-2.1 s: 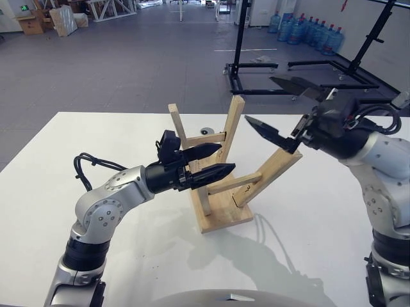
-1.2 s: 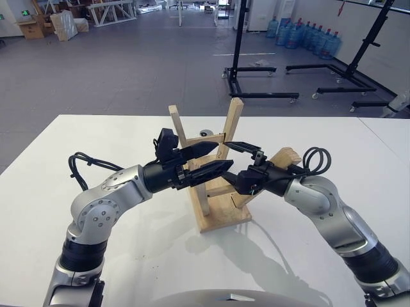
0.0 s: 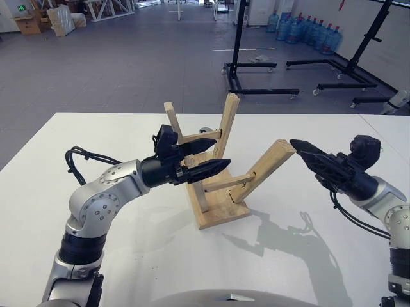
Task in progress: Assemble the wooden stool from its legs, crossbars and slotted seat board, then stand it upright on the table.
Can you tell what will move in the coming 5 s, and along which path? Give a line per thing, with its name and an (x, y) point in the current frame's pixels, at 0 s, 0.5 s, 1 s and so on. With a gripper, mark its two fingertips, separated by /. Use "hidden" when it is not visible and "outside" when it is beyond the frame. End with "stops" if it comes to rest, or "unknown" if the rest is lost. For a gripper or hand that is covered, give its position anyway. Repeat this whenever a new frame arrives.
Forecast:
wooden stool: (221, 169) (220, 170) (217, 170) (218, 169) (219, 168) (219, 167) (219, 165) (211, 166) (201, 168) (202, 170) (204, 173)
left gripper: (217, 141)/(231, 160) (217, 141)/(230, 162) (215, 146)/(226, 168) (193, 119)/(207, 142) (189, 101)/(208, 119) (182, 108)/(203, 126) (172, 120)/(195, 140) (163, 149)/(189, 153) (156, 143)/(179, 149) (151, 160)/(167, 176) (146, 176)/(156, 204)
right gripper: (290, 141)/(299, 152) (284, 148)/(290, 164) (277, 146)/(279, 165) (276, 152)/(280, 172) (264, 113)/(267, 139) (271, 105)/(265, 126) (283, 107)/(266, 121) (283, 109)/(265, 123) (254, 148)/(246, 161) (251, 164)/(242, 181) (247, 179)/(238, 201)

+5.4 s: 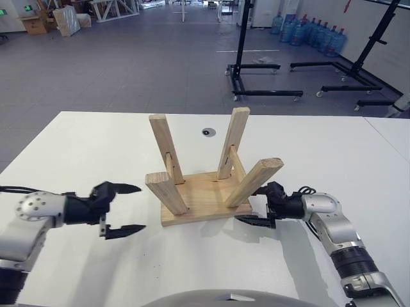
wooden stool: (206, 175) (203, 176) (201, 179) (203, 201) (203, 210) (201, 208) (202, 206) (206, 205) (211, 202) (212, 197) (212, 192)
left gripper: (142, 189)/(146, 226) (169, 194)/(179, 223) (176, 202)/(179, 217) (179, 211)/(178, 220) (177, 214)/(176, 221) (138, 215)/(139, 234) (131, 219)/(132, 248) (159, 226)/(158, 253) (165, 227)/(163, 244) (167, 227)/(166, 239) (168, 224)/(167, 237)
right gripper: (244, 192)/(234, 217) (242, 193)/(232, 209) (238, 197)/(232, 208) (242, 209)/(238, 216) (243, 208)/(240, 211) (265, 214)/(262, 223) (271, 231)/(270, 247) (263, 245)/(265, 267) (266, 238)/(267, 260) (263, 229)/(262, 248) (255, 215)/(253, 232)

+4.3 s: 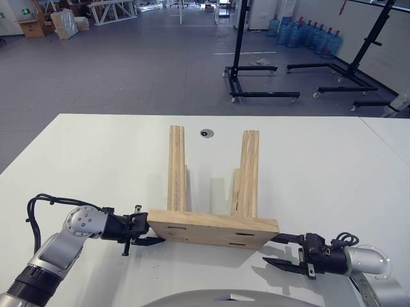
wooden stool: (213, 199) (212, 193) (211, 191) (199, 179) (213, 175) (223, 150) (212, 130) (190, 134) (211, 140) (223, 155) (230, 173)
left gripper: (167, 228)/(165, 240) (168, 225)/(167, 238) (168, 223)/(167, 235) (161, 213)/(160, 226) (164, 204)/(163, 216) (160, 175)/(160, 185) (143, 150)/(142, 152) (124, 149)/(115, 142) (149, 166)/(143, 158) (172, 179)/(172, 183) (193, 191)/(196, 210)
right gripper: (263, 237)/(263, 258) (263, 216)/(262, 233) (244, 213)/(240, 230) (233, 201)/(228, 214) (247, 202)/(243, 212) (264, 168)/(261, 172) (258, 135)/(256, 131) (237, 142)/(233, 136) (282, 145)/(264, 150) (283, 157)/(267, 162) (268, 170)/(260, 174)

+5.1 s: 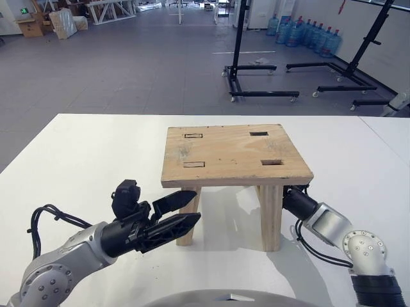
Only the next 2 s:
wooden stool: (232, 177) (230, 176) (228, 175) (223, 145) (219, 122)
left gripper: (197, 193)/(201, 215) (168, 182)/(174, 203) (174, 214)/(167, 252) (186, 176)/(191, 199) (197, 145)/(210, 156)
right gripper: (265, 173)/(258, 176) (285, 175)/(286, 181) (287, 223)/(283, 223) (256, 182)/(252, 183) (231, 150)/(227, 151)

